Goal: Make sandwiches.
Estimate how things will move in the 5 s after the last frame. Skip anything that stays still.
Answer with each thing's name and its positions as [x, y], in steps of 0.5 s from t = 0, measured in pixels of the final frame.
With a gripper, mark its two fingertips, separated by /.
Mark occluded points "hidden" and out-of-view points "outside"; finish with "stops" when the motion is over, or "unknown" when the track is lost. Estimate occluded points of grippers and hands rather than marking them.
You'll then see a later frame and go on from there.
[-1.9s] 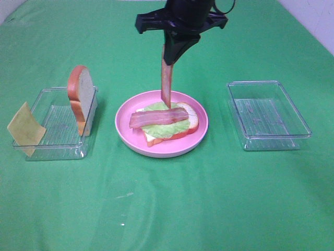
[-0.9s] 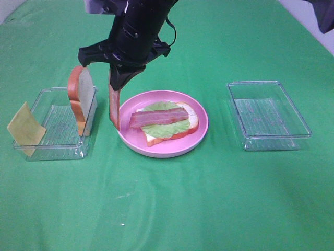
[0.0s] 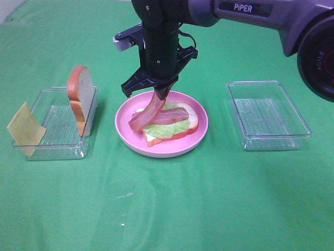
bacon strip: [149, 113] [155, 114] stops
right gripper: [159, 99]/[163, 100] [156, 104]/[176, 92] [157, 109]/[193, 86] [176, 68]/[220, 50] [270, 75]/[320, 62] outside outside outside outside outside outside

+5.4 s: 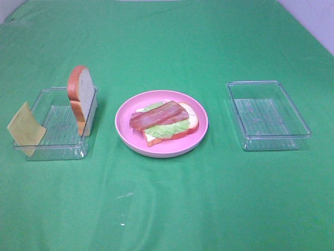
left gripper: outside outside outside outside outside [3, 94]/[0, 92] [9, 102]/[0, 99] [35, 115]/[0, 112] [40, 124]/[0, 119] [39, 130]/[1, 125] [26, 128]/[10, 126]

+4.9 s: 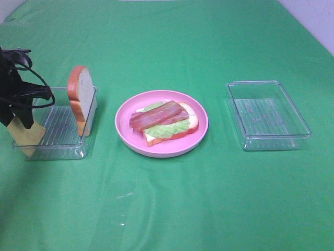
yellow cheese slice: [26, 129] [27, 128] [21, 100] [80, 90] [139, 81] [182, 85] [181, 111] [171, 118] [163, 118] stops
left gripper: [28, 129]/[7, 126] [22, 126]/[16, 124] [16, 99]/[11, 96] [76, 90]/[71, 87] [135, 81]/[130, 79] [180, 85]/[175, 83] [175, 111]/[170, 107] [172, 114]/[152, 111] [179, 102]/[136, 101] [168, 66]/[121, 62] [134, 26]/[82, 23]

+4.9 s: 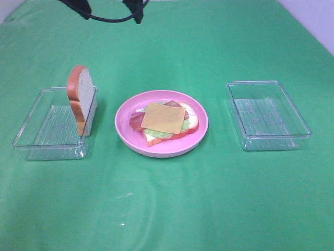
white bread slice: [81, 100] [81, 100] [81, 100] [80, 100] [79, 101] [73, 87] [62, 55] [106, 63] [159, 76] [171, 95] [162, 103]
left gripper: [139, 23]/[87, 19] [104, 47]/[53, 47] [97, 75]/[48, 76] [98, 95]/[56, 94] [89, 95]/[63, 91] [79, 79]/[61, 73] [67, 46]/[48, 39] [109, 53]/[90, 48] [159, 67]/[141, 64] [170, 85]/[152, 82] [176, 90]/[136, 99]

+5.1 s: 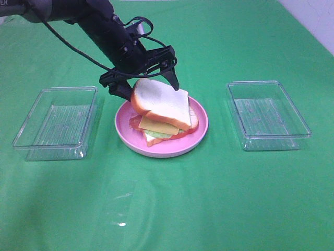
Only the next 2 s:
left gripper: [177, 90]/[133, 101] [127, 78]/[79, 80] [53, 49]/[0, 42] outside outside

